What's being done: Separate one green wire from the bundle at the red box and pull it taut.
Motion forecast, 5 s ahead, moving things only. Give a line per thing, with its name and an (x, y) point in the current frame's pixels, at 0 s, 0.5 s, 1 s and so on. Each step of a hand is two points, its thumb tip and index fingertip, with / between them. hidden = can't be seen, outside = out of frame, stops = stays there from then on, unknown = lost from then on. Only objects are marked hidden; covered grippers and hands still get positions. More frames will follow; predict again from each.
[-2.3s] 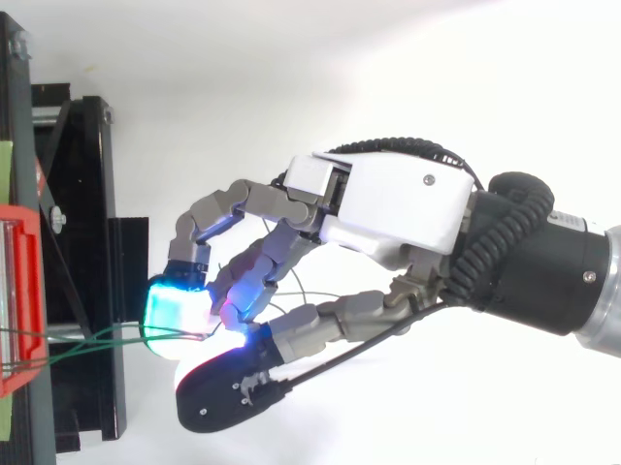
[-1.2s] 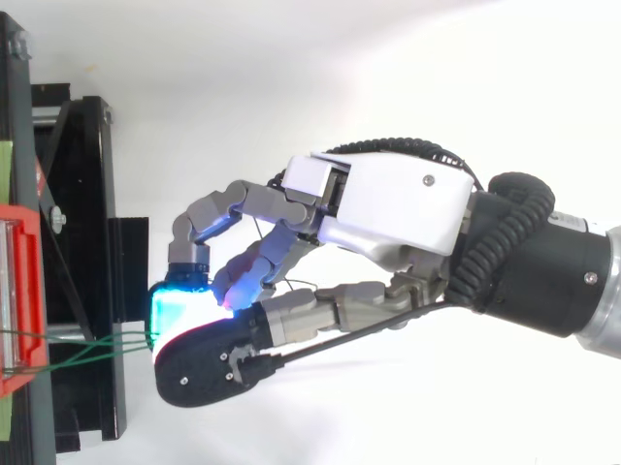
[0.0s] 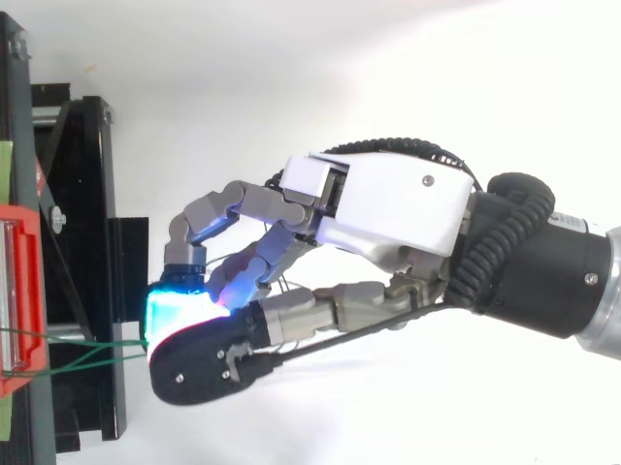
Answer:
green wire: (173, 341) (173, 349) (173, 357) (175, 359) (175, 356) (175, 349) (173, 335) (174, 330) (175, 333) stops
green wire: (179, 344) (179, 349) (179, 356) (180, 358) (180, 357) (180, 349) (179, 341) (180, 335) (182, 340) (181, 344) (180, 348)
robot hand: (156, 365)/(171, 357) (167, 382)/(171, 357) (174, 392)/(170, 356) (185, 407)/(167, 357) (179, 404)/(168, 356) (185, 389)/(177, 350) (173, 350)/(177, 344) (178, 366)/(182, 344) (193, 394)/(181, 350) (184, 383)/(180, 352) (178, 378)/(178, 352)

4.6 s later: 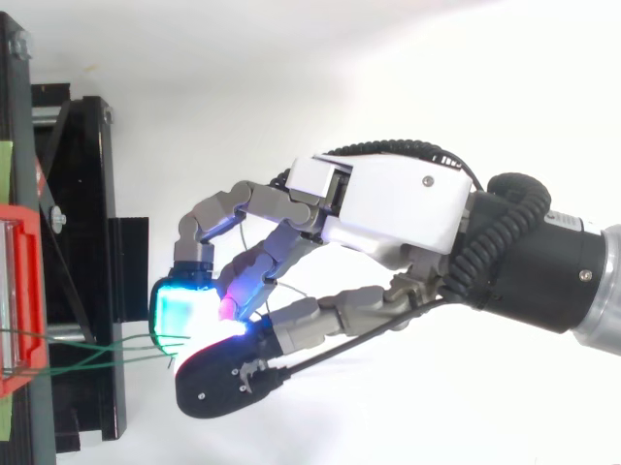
robot hand: (181, 380)/(180, 353) (177, 378)/(177, 352) (172, 376)/(175, 352) (181, 388)/(175, 349) (172, 367)/(175, 343) (180, 367)/(183, 339) (187, 372)/(187, 338) (189, 376)/(187, 337) (192, 377)/(192, 338) (185, 369)/(187, 341) (170, 356)/(173, 337)

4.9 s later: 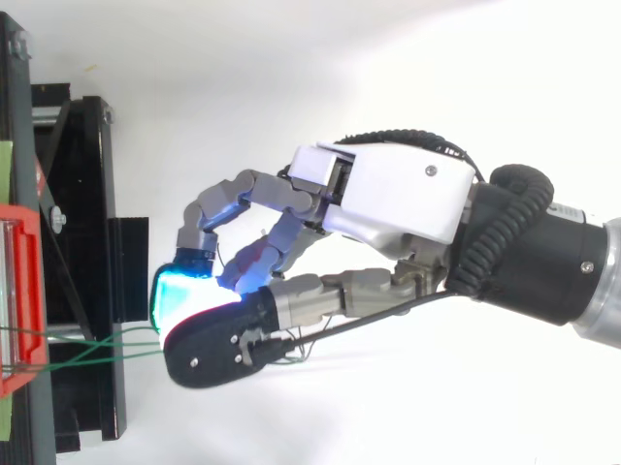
green wire: (179, 330) (175, 325) (177, 345) (175, 347) (175, 347) (175, 347) (173, 345) (172, 342) (171, 338) stops
green wire: (184, 342) (182, 340) (184, 355) (183, 359) (181, 366) (180, 371) (180, 373) (180, 374) (179, 373) (177, 371) (175, 367)
green wire: (169, 351) (167, 349) (169, 360) (169, 365) (168, 372) (167, 377) (167, 379) (166, 379) (165, 379) (164, 376) (163, 372)
robot hand: (170, 349)/(177, 337) (173, 386)/(160, 336) (171, 400)/(164, 361) (167, 405)/(159, 363) (173, 415)/(157, 364) (175, 422)/(156, 364) (164, 410)/(160, 364) (155, 395)/(164, 363) (149, 383)/(165, 363) (146, 378)/(163, 361) (146, 378)/(161, 359)

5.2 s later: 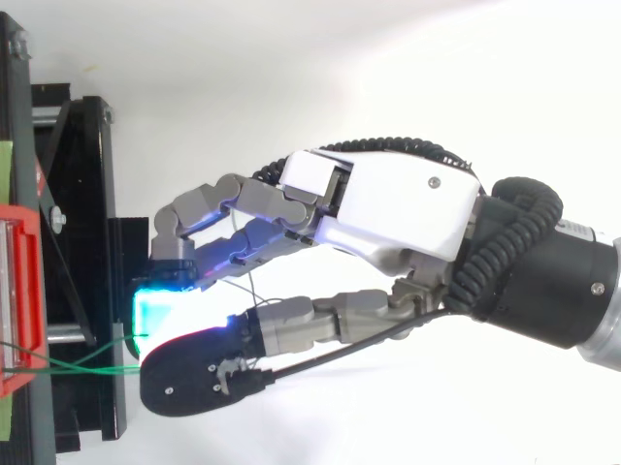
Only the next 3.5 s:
green wire: (169, 335) (171, 314) (175, 296) (179, 299) (184, 260) stops
green wire: (175, 365) (175, 336) (169, 306) (169, 287) (186, 256) (179, 255) (172, 255) (167, 255)
green wire: (163, 370) (155, 341) (147, 316) (146, 308) (144, 293) (143, 289) (143, 286) (143, 284)
robot hand: (146, 378)/(160, 358) (186, 346)/(196, 329) (208, 313)/(217, 298) (236, 306)/(240, 298) (310, 255)/(301, 251) stops

